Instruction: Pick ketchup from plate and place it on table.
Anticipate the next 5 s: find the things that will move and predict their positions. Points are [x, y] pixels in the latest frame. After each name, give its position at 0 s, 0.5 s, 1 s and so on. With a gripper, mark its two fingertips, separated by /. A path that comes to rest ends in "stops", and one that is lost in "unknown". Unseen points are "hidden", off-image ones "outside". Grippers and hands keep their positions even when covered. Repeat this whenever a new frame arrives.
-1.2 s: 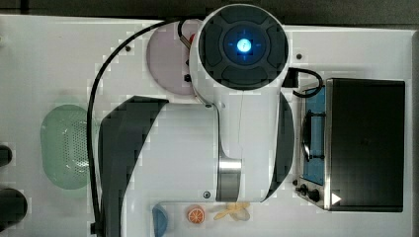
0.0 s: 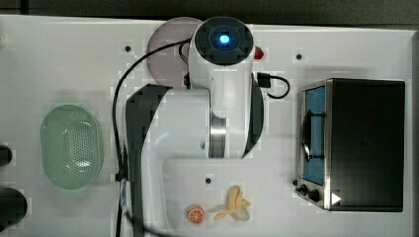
red ketchup bottle: hidden hidden hidden hidden hidden hidden hidden [204, 94] [217, 101] [228, 115] [221, 131]
gripper: [225, 119]/[199, 94] [221, 104]/[195, 84] [219, 88]/[191, 78] [218, 77]/[191, 72] [215, 67]/[189, 65] [210, 62]/[191, 60] [209, 59]/[190, 57] [214, 73]/[192, 70] [240, 81]/[212, 75] [244, 123]/[222, 117] [233, 146]/[215, 139]

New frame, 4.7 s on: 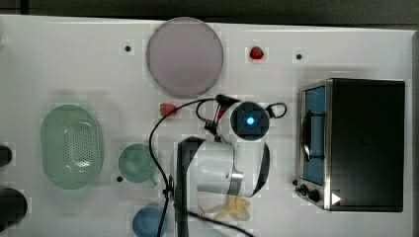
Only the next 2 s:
gripper: [238, 137]/[218, 131] [232, 145]/[213, 139] [235, 136]/[209, 127] [243, 123]/[214, 104] [243, 119]/[211, 86]

